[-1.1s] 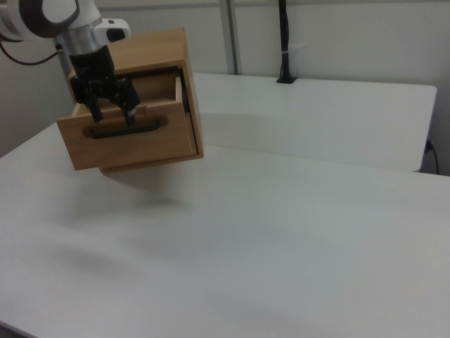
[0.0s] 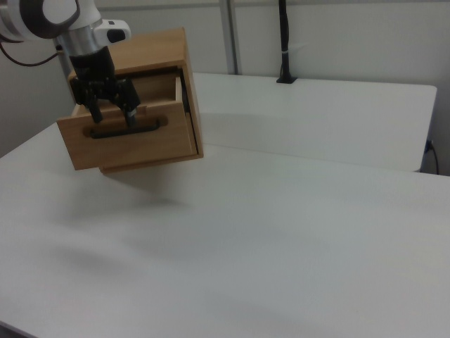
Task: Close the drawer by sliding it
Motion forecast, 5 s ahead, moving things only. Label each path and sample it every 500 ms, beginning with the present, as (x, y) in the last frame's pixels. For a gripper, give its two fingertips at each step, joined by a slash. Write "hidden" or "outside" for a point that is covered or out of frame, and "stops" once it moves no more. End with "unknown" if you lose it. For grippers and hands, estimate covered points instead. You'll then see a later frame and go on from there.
wooden drawer with black handle: (127, 125) (127, 125) (127, 125) (128, 118) (130, 109) (132, 101) stops
gripper: (132, 126)/(102, 122) (137, 131)/(102, 131) (130, 149)/(117, 149) (135, 137)/(135, 137) (139, 114)/(139, 113) (141, 102)/(141, 102) (148, 98)/(148, 98) (148, 120)/(146, 116) (128, 121)/(111, 112) (132, 125)/(105, 122) (138, 124)/(106, 124)

